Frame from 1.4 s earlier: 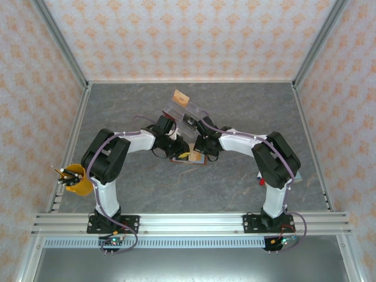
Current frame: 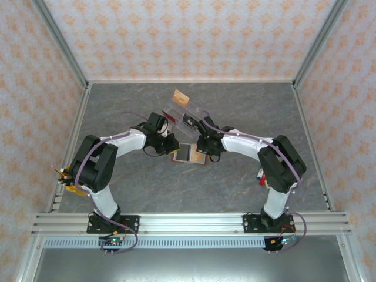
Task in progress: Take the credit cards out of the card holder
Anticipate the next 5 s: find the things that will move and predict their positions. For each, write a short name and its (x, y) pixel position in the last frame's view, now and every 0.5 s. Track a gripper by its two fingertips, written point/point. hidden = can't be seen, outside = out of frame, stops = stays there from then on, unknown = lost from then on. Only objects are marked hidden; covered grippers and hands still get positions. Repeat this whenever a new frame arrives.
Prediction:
robot's right gripper: (203, 149)/(205, 150) (187, 150)/(189, 151) (188, 151)/(190, 152) (189, 151)/(192, 152) (187, 151)/(190, 153) (187, 151)/(190, 152) (187, 151)/(189, 152) (187, 151)/(188, 152) (186, 151)/(187, 151) (187, 151)/(187, 151) (189, 153)/(190, 153)

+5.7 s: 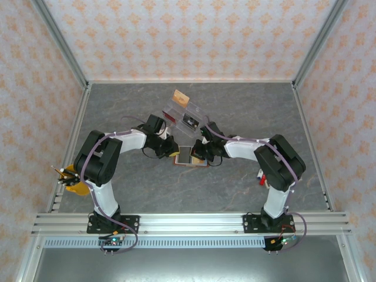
black credit card: (184, 155) (184, 155) (184, 155) (184, 155) (186, 155) (189, 155) (196, 151) (196, 141) (191, 128) (192, 123) (195, 118)
robot's left gripper: (179, 153)/(179, 153) (178, 153)/(179, 153) (178, 153)/(179, 153) (178, 153)/(179, 153) (178, 153)/(178, 152) (178, 153)/(178, 152) (174, 152)/(180, 148) (176, 139)/(184, 130) (188, 129)/(190, 124) (190, 120)/(190, 120) (185, 124)/(188, 120)
robot's right gripper: (192, 155)/(192, 155) (190, 155)/(192, 156) (189, 155)/(191, 156) (189, 155)/(191, 156) (191, 154)/(191, 154) (194, 155)/(195, 155) (203, 152)/(203, 152) (202, 140)/(202, 140) (196, 128)/(196, 128) (193, 120)/(195, 122) (194, 118)/(194, 118)

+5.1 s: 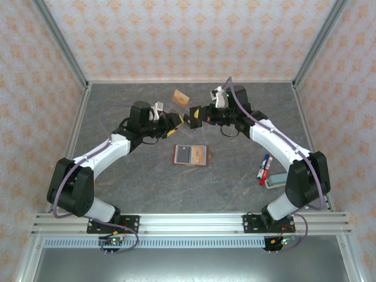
robot's left gripper: (177, 128)/(183, 121) (141, 140)/(159, 132) (135, 138)/(155, 133) (136, 137)/(156, 132) (137, 138)/(157, 133) (143, 141)/(162, 136) (166, 148)/(180, 143) (183, 154)/(190, 151) (187, 154)/(192, 152) (189, 156)/(193, 154) (191, 154)/(194, 152)
robot's right gripper: (196, 116)/(196, 116) (190, 114)/(190, 114) (191, 117)/(192, 117) (190, 117)/(190, 117) (189, 118)/(192, 115) (196, 121)/(205, 119) (200, 152)/(206, 153) (202, 154)/(205, 155) stops

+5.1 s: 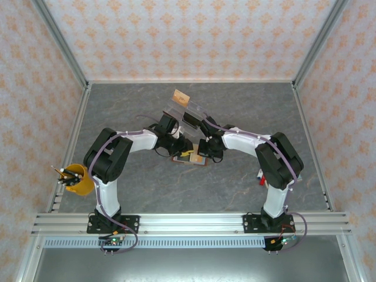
orange credit card: (197, 153) (197, 153) (197, 153) (193, 152) (187, 151) (183, 147) (179, 136) (176, 125) (179, 111) (183, 96) (179, 96)
robot's left gripper: (191, 153)/(194, 151) (192, 153)/(194, 151) (193, 153)/(193, 152) (192, 152)/(192, 152) (187, 152)/(187, 152) (175, 148)/(175, 148) (173, 134)/(174, 134) (173, 125)/(173, 124) (166, 130)/(168, 128) (132, 136)/(152, 129) (128, 137)/(149, 132)
robot's right gripper: (204, 155)/(204, 155) (203, 155)/(204, 155) (204, 155)/(204, 155) (203, 155)/(203, 155) (203, 154)/(203, 154) (200, 151)/(203, 151) (185, 131)/(195, 137) (178, 122)/(182, 128) (182, 124)/(182, 124) (187, 98)/(187, 98) (182, 94)/(182, 94)

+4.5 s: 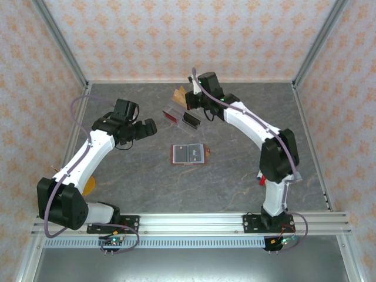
black credit card: (195, 153) (195, 153) (195, 153) (195, 153) (195, 153) (195, 153) (195, 153) (195, 153) (193, 153) (188, 153) (183, 153)
robot's left gripper: (132, 136)/(152, 129) (128, 137)/(149, 132) (128, 137)/(149, 133) (128, 138)/(149, 133) (129, 138)/(150, 133) (139, 139)/(159, 134) (154, 145)/(172, 139) (166, 152)/(182, 146) (171, 153)/(180, 150) (173, 154)/(178, 152) (173, 154)/(177, 152)
robot's right gripper: (187, 97)/(187, 97) (182, 94)/(182, 94) (182, 95)/(182, 95) (181, 97)/(183, 94) (189, 100)/(196, 98) (197, 145)/(205, 145) (196, 151)/(203, 153) (197, 152)/(204, 154) (198, 154)/(203, 155) (194, 153)/(198, 154) (185, 148)/(189, 149)

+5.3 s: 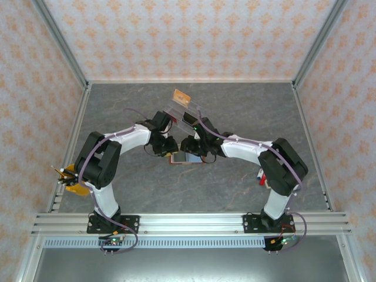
black credit card: (180, 153) (180, 153) (180, 153) (180, 153) (180, 153) (180, 153) (182, 149) (185, 144) (188, 138) (189, 130) (187, 121)
robot's left gripper: (172, 154)/(176, 152) (162, 151)/(166, 149) (170, 148)/(171, 148) (173, 151)/(173, 151) (173, 151)/(173, 151) (173, 151)/(173, 151) (173, 151)/(173, 151) (174, 148)/(175, 148) (175, 138)/(181, 135) (184, 130)/(189, 124) (187, 121)/(188, 120)
robot's right gripper: (182, 148)/(187, 150) (178, 148)/(184, 151) (187, 148)/(190, 149) (186, 151)/(188, 152) (186, 151)/(188, 152) (185, 152)/(186, 152) (188, 150)/(188, 150) (194, 147)/(194, 147) (195, 140)/(195, 140) (194, 124)/(194, 124) (194, 121)/(194, 121)

